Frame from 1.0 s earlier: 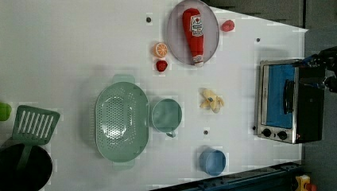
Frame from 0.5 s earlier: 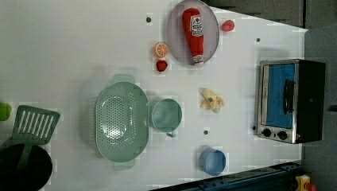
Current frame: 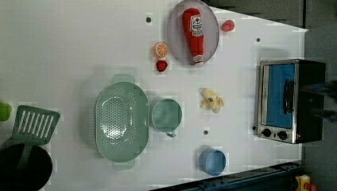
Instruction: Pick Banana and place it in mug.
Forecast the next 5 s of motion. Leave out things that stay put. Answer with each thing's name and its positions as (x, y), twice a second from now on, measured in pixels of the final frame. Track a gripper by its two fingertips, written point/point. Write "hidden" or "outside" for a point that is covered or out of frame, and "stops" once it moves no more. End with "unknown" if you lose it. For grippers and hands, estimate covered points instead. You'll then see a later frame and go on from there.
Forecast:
yellow peeled toy banana: (212, 100) (212, 100) (212, 100) (211, 100) (217, 100) (224, 99) (244, 100) (294, 102) (291, 105) (225, 109) (183, 114)
black robot gripper: (300, 89)/(309, 110) (263, 95)/(267, 108) (225, 102)/(226, 106) (207, 101)/(207, 104) (213, 101)/(214, 104) (220, 102)/(221, 104) (240, 103)/(241, 106) (290, 106)/(290, 109) (285, 109)/(286, 112) (218, 112)/(219, 116) (178, 117)/(178, 122)

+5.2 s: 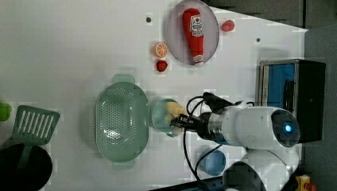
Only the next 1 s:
yellow peeled toy banana: (176, 116) (169, 112) (165, 116)
black robot gripper: (172, 120)/(171, 125) (164, 113)/(163, 117) (167, 107)/(166, 110)

